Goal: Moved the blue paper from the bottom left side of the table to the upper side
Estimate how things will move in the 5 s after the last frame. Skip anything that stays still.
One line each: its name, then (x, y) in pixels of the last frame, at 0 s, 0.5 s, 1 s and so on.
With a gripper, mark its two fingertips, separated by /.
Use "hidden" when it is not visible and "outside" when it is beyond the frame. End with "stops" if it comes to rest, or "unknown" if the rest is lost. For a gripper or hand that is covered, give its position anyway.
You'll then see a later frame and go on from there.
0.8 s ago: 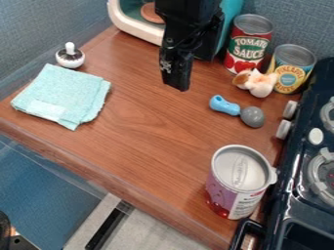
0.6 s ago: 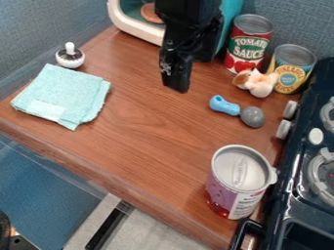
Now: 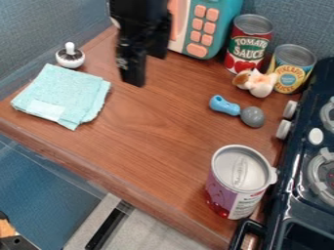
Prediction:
light blue paper cloth: (63, 96) (63, 96) (63, 96) (63, 96) (71, 101) (81, 107) (102, 116) (126, 125) (146, 120) (159, 95) (164, 92)
black robot gripper: (134, 85)/(158, 56) (47, 75)/(67, 48) (34, 79)/(50, 54) (49, 93)/(62, 69) (64, 104)/(78, 80) (77, 113)/(93, 89) (98, 121)/(116, 98) (122, 128)/(141, 107) (142, 122)/(161, 102) (157, 99)/(174, 81) (162, 93)/(180, 74)

